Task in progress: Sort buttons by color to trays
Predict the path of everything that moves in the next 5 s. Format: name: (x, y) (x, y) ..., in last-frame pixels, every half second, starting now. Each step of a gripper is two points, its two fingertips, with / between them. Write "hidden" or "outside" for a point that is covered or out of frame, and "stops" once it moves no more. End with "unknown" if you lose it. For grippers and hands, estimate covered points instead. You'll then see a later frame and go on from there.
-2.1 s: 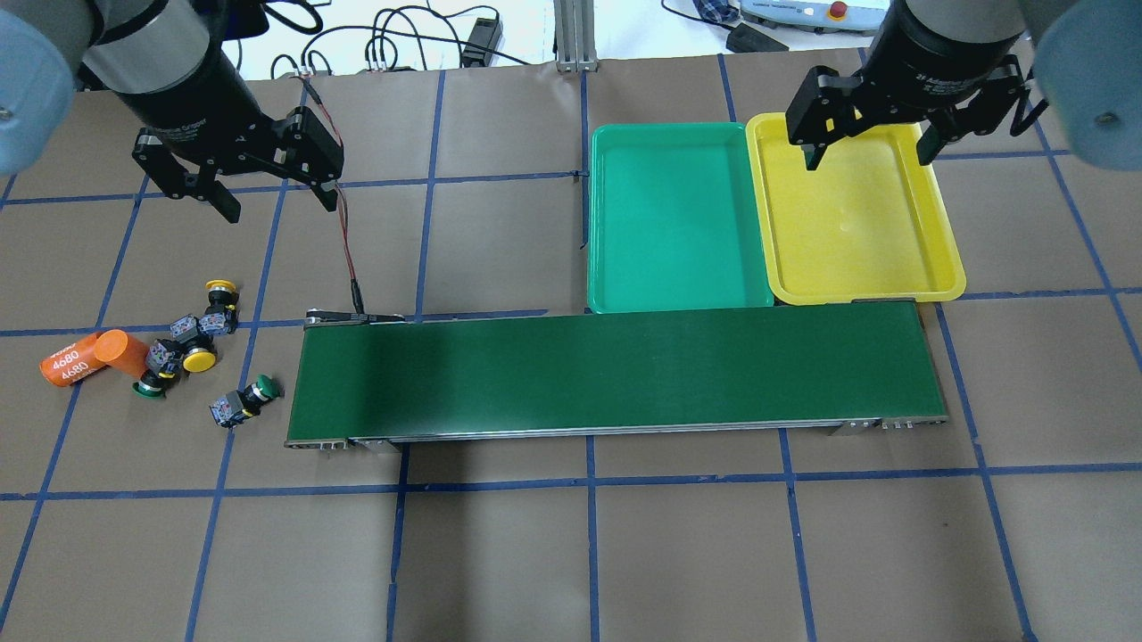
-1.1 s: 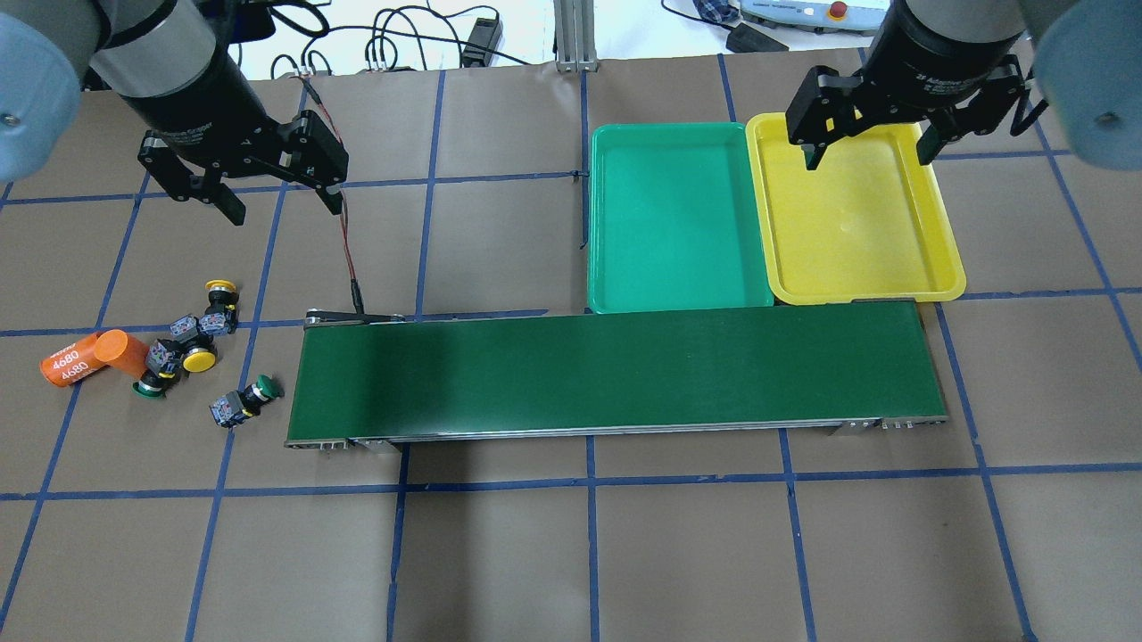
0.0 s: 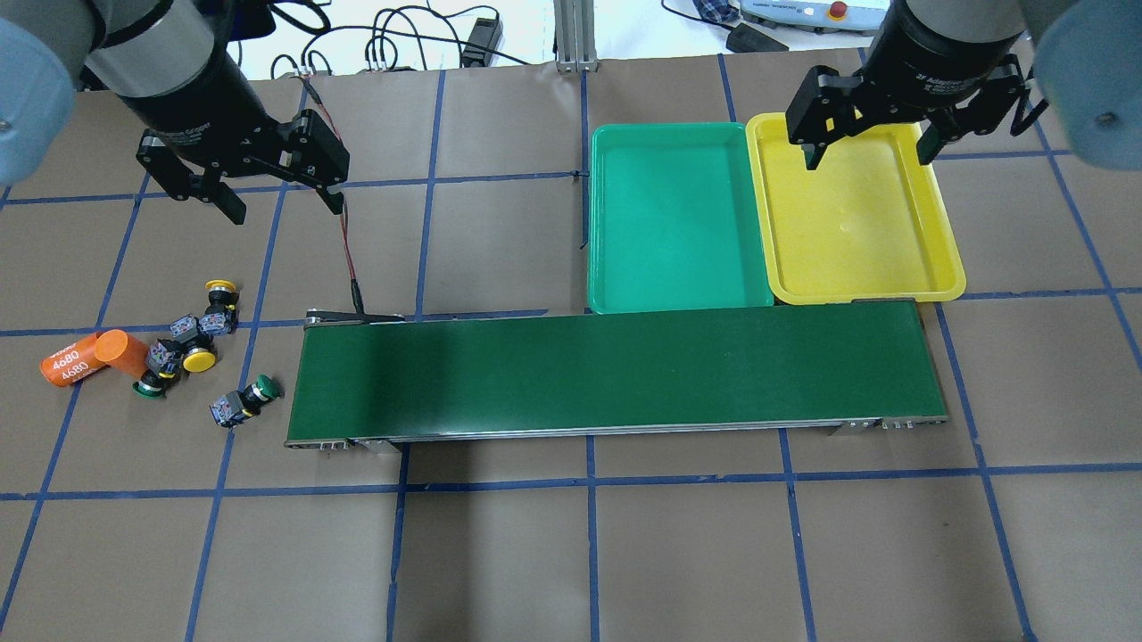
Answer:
orange cylinder labeled 4680: (73, 360) (73, 360) (73, 360) (73, 360) (73, 360) (73, 360) (73, 360) (78, 364) (70, 350) (76, 295) (138, 291)
robot's left gripper: (245, 216)/(335, 206) (210, 229)/(298, 217) (87, 273)/(162, 262) (5, 311)/(63, 315) outside/(28, 363) (33, 334)/(56, 374) (67, 342)/(85, 382) (80, 356)/(92, 380) (57, 316)/(67, 340) (90, 261)/(95, 291) (282, 265)/(278, 299)

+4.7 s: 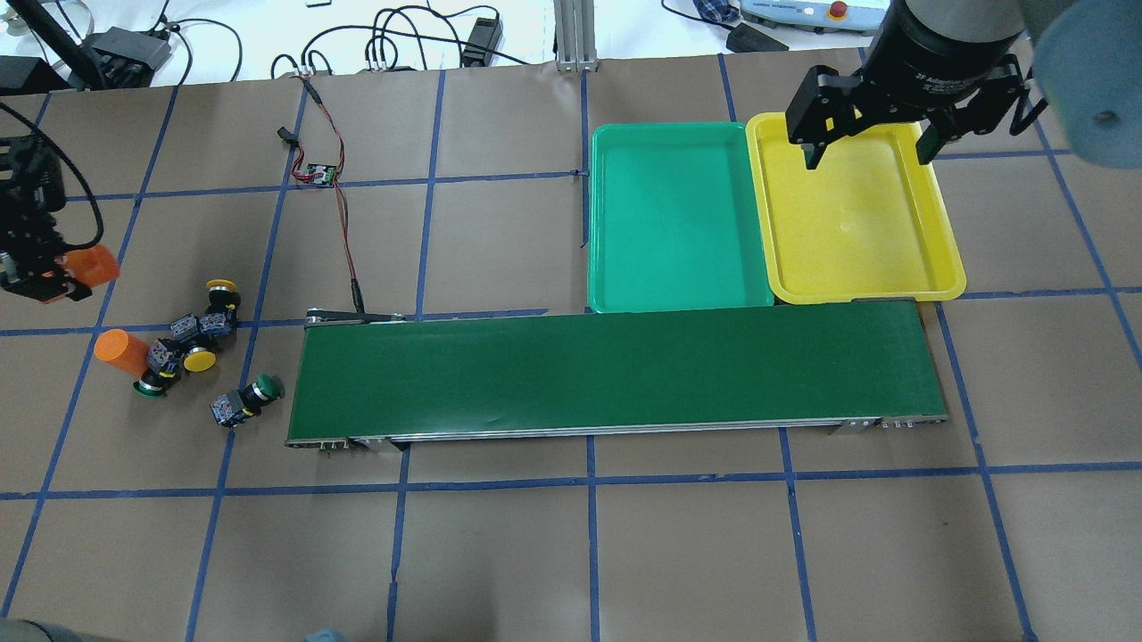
orange cylinder labeled 4680: (79, 273) (179, 303) (279, 333) (379, 363) (398, 364) (414, 365) (429, 366) (446, 366) (463, 365) (481, 364) (498, 363)
robot's left gripper: (170, 242)/(171, 274) (328, 294)/(324, 328) (378, 326)/(373, 362) (384, 350)/(380, 386) (367, 329)/(372, 394) (283, 291)/(291, 356) (129, 329)/(148, 382) (100, 341)/(117, 392) (74, 307)/(91, 358) (95, 320)/(118, 360) (107, 336)/(136, 365)

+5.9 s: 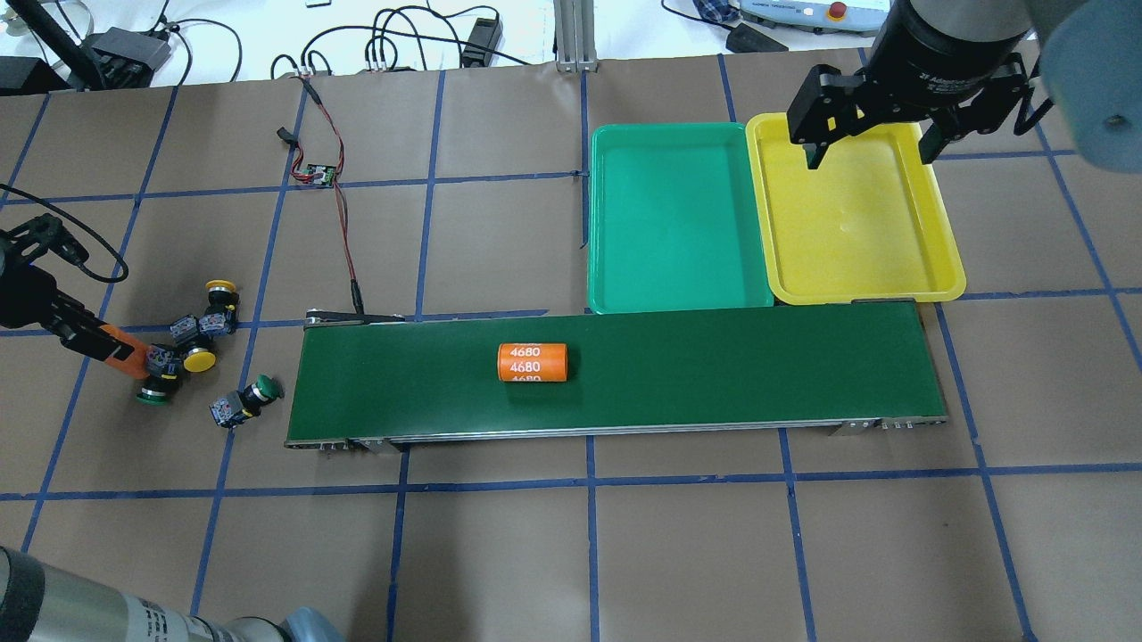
orange cylinder labeled 4680: (532, 362) (545, 361) (563, 361) (586, 362) (602, 361) (617, 360) (638, 360) (657, 358) (673, 358) (692, 358) (710, 358)
plain orange cylinder: (123, 351) (141, 324) (212, 300) (332, 301) (378, 318) (392, 334) (403, 361) (407, 382) (423, 377) (442, 377) (459, 376)
green push button: (161, 374) (154, 370) (140, 367) (127, 366) (127, 366) hidden (127, 366) stops
robot's left gripper: (115, 339)/(130, 356) (125, 302)/(138, 319) (233, 275)/(237, 298) (333, 281)/(337, 307) (371, 304)/(378, 331) (385, 323)/(393, 351) (395, 345)/(403, 372) (394, 351)/(406, 392) (368, 331)/(383, 370) (238, 293)/(265, 316) (117, 314)/(166, 325)

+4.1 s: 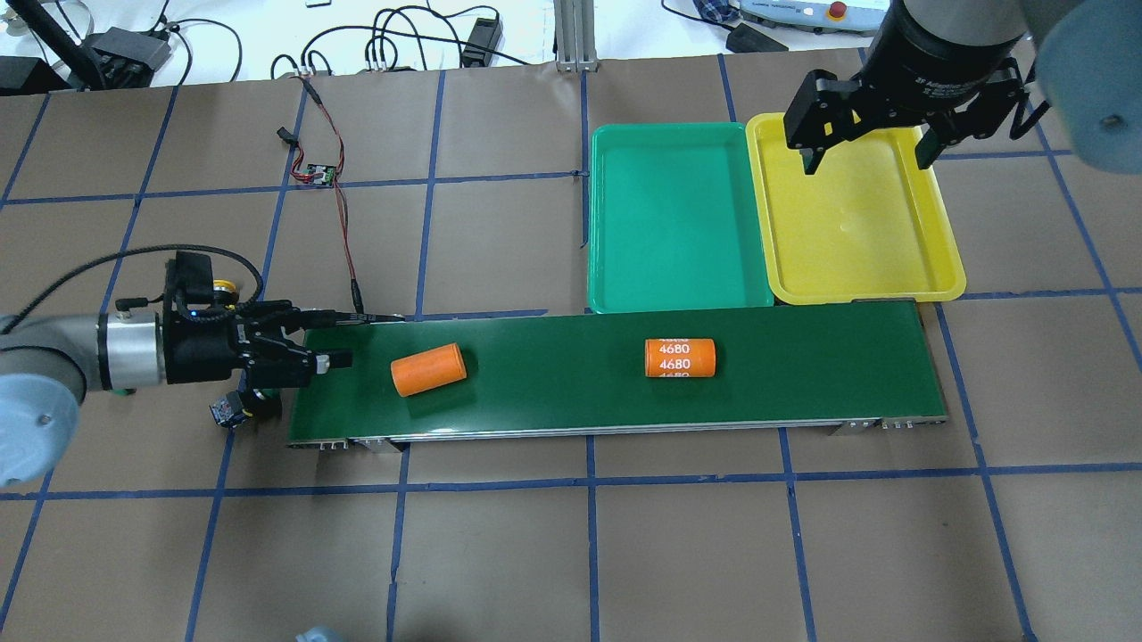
orange cylinder labeled 4680: (680, 358) (697, 358) (716, 357) (732, 356) (748, 355) (765, 354) (782, 353) (799, 353) (815, 351) (833, 350) (850, 350)
plain orange cylinder: (428, 369) (447, 378) (464, 376) (481, 372) (496, 370) (512, 369) (529, 369) (546, 367) (562, 367) (578, 366) (596, 366)
green push button: (127, 366) (127, 366) (127, 366) (127, 366) (127, 366) (125, 366) (123, 366) (111, 342) (173, 294) (323, 330) (359, 350)
robot's left gripper: (338, 319)/(353, 355) (191, 291)/(225, 309) (98, 316)/(151, 326) (71, 321)/(129, 332) (83, 348)/(135, 357) (87, 351)/(135, 359) (112, 360)/(142, 366) (107, 338)/(128, 344) (181, 288)/(196, 301) (341, 313)/(346, 337) (376, 353)/(374, 381)
robot's right gripper: (812, 165)/(915, 161) (811, 165)/(914, 162) (810, 163)/(912, 160) (810, 162)/(912, 159) (811, 162)/(913, 158) (810, 163)/(912, 159) (808, 160)/(911, 158) (798, 151)/(900, 151) (775, 150)/(873, 153) (791, 166)/(892, 164) (791, 186)/(893, 185)

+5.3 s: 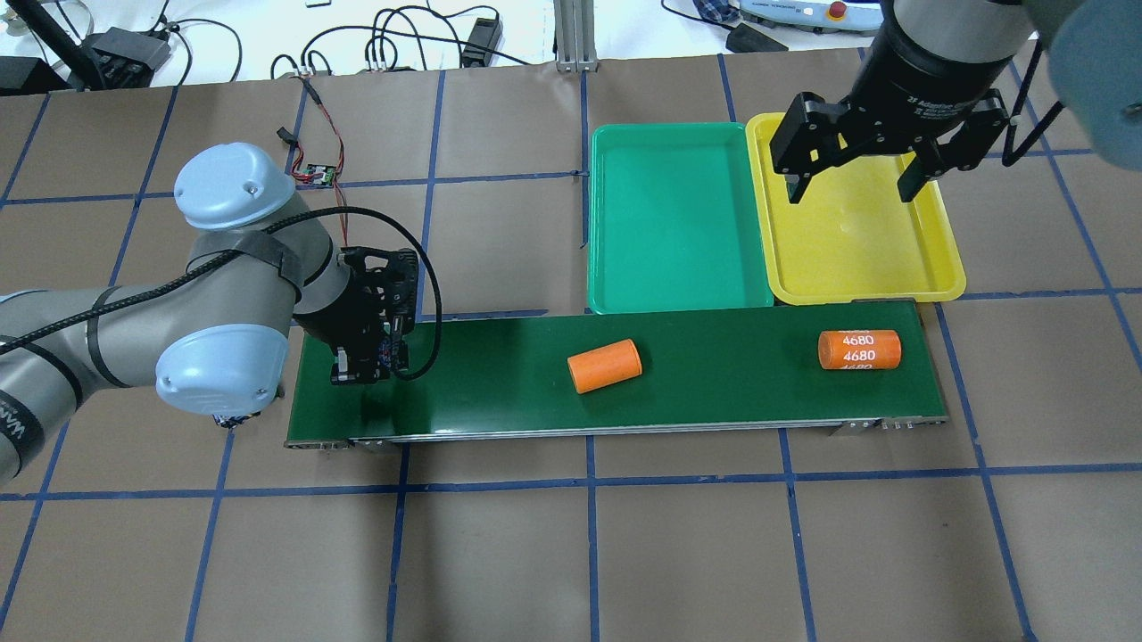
orange cylinder labeled 4680: (858, 350) (868, 350) (895, 346) (912, 346) (934, 350) (971, 359) (1016, 366) stops
plain orange cylinder: (605, 366) (613, 366) (638, 364) (655, 364) (672, 363) (689, 362) (706, 360) (722, 359) (738, 358) (759, 358) (773, 358)
green push button: (369, 358) (384, 370) (413, 380) (430, 380) (447, 380) (463, 379) (479, 378) (495, 378) (510, 378) (533, 376) (547, 376)
green push button: (245, 399) hidden hidden (245, 399) (245, 399) (245, 399) (245, 399) (245, 399) (245, 399) (240, 390) (230, 375)
robot's left gripper: (385, 348)/(383, 376) (404, 368)/(404, 398) (395, 339)/(398, 382) (272, 341)/(282, 379) (203, 378)/(206, 418) (220, 393)/(221, 439) (219, 380)/(222, 436) (236, 383)/(240, 439) (235, 380)/(243, 434) (235, 387)/(239, 412) (239, 358)/(241, 385)
robot's right gripper: (795, 195)/(897, 194) (795, 175)/(898, 176) (797, 164)/(902, 169) (795, 170)/(900, 174) (793, 186)/(895, 184) (793, 187)/(895, 184) (792, 187)/(895, 184) (792, 187)/(895, 184) (793, 187)/(895, 184) (793, 187)/(895, 184) (799, 204)/(890, 171)

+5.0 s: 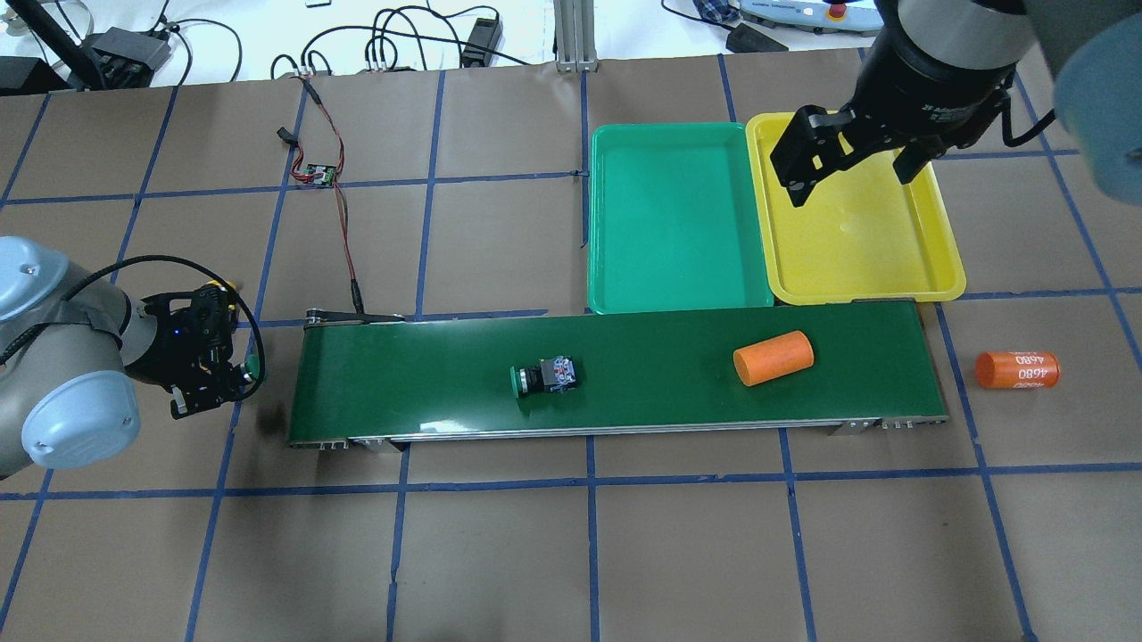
plain orange cylinder: (773, 358) (789, 357) (815, 356) (833, 355) (853, 354) (870, 352) (887, 353) (906, 356) hidden (981, 321) (974, 315)
green push button: (546, 376) (561, 376) (586, 374) (603, 374) (621, 373) (636, 373) (652, 372) (669, 371) (687, 371) (712, 369) (723, 369)
green push button: (228, 376) (261, 346) (384, 365) (410, 373) (424, 376) (439, 376) (454, 376) (471, 375) (489, 374) (512, 373) (524, 373)
robot's left gripper: (237, 360)/(239, 386) (298, 330)/(294, 359) (389, 354)/(380, 382) (400, 359)/(391, 391) (336, 297)/(331, 364) (162, 320)/(187, 372) (145, 302)/(183, 335) (191, 296)/(248, 302) (187, 322)/(247, 310) (183, 321)/(243, 307) (181, 304)/(241, 293)
robot's right gripper: (799, 203)/(891, 171) (817, 240)/(874, 176) (832, 280)/(866, 206) (836, 340)/(860, 264) (829, 367)/(834, 289) (833, 379)/(824, 304) (840, 388)/(828, 318) (834, 395)/(822, 328) stops

